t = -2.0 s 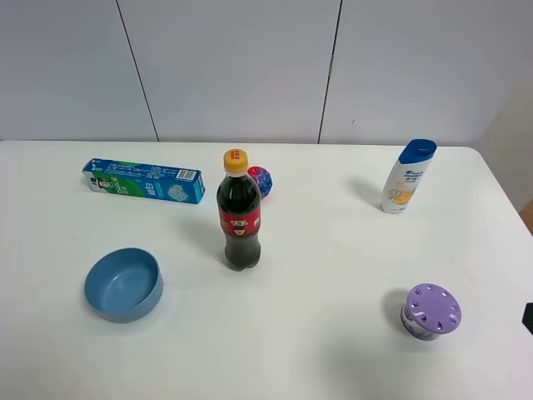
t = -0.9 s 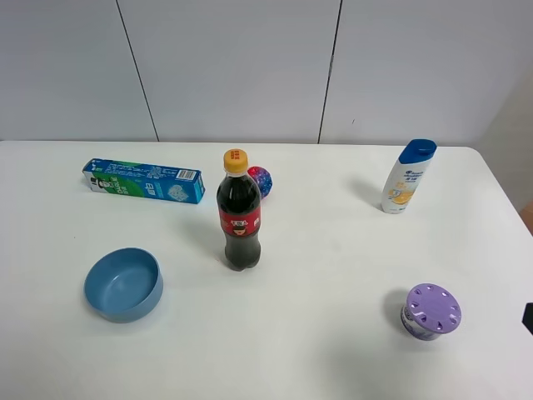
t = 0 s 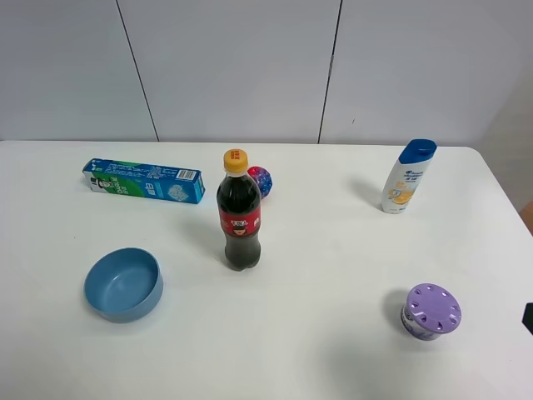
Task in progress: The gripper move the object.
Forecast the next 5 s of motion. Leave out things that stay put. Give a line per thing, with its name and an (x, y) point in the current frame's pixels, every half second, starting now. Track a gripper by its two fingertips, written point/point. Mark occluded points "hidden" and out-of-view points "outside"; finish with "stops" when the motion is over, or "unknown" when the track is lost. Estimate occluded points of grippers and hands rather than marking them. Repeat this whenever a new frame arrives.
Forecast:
rainbow speckled ball: (254, 182) (254, 182) (254, 182) (254, 182) (254, 182) (254, 182) (254, 182) hidden hidden (265, 123) (268, 72)
black robot gripper: outside outside outside (212, 112)/(267, 127) (221, 136)/(272, 150) (229, 159)/(276, 173) (231, 173)/(276, 186) (231, 184)/(273, 197) (235, 189)/(268, 200) (249, 144)/(280, 154) (256, 75)/(292, 88)

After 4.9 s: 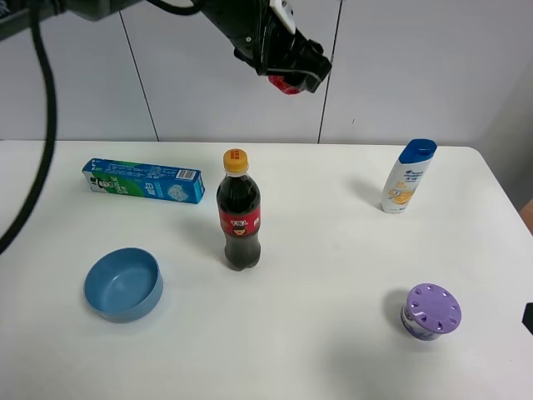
rainbow speckled ball: (286, 76) (210, 59) (126, 88) (75, 189) (109, 252) (116, 274) (117, 284) (120, 291) (125, 295) stops
black robot gripper: (274, 80)/(310, 92) (200, 59)/(237, 77) (121, 85)/(155, 109) (77, 189)/(100, 216) (107, 254)/(127, 280) (113, 272)/(134, 296) (111, 274)/(141, 300) (112, 235)/(149, 263) (53, 141)/(92, 173) outside outside

